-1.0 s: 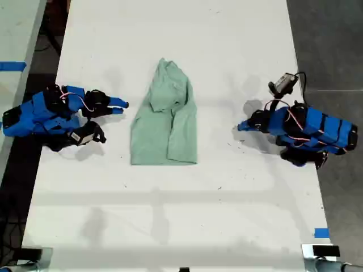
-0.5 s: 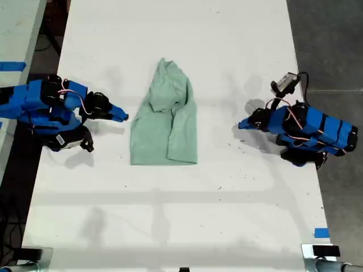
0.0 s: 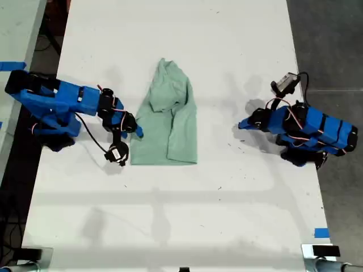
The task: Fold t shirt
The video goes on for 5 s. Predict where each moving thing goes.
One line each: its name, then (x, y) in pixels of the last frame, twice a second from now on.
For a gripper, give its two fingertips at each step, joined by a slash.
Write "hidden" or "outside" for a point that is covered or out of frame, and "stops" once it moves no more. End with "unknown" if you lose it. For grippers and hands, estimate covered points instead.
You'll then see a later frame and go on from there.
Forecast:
robot's left gripper: (134, 136)/(143, 136) (137, 139)/(138, 139) (147, 131)/(147, 131) (168, 136)/(175, 138) (169, 129)/(171, 129) (130, 110)/(130, 110) (129, 118)/(129, 118) stops

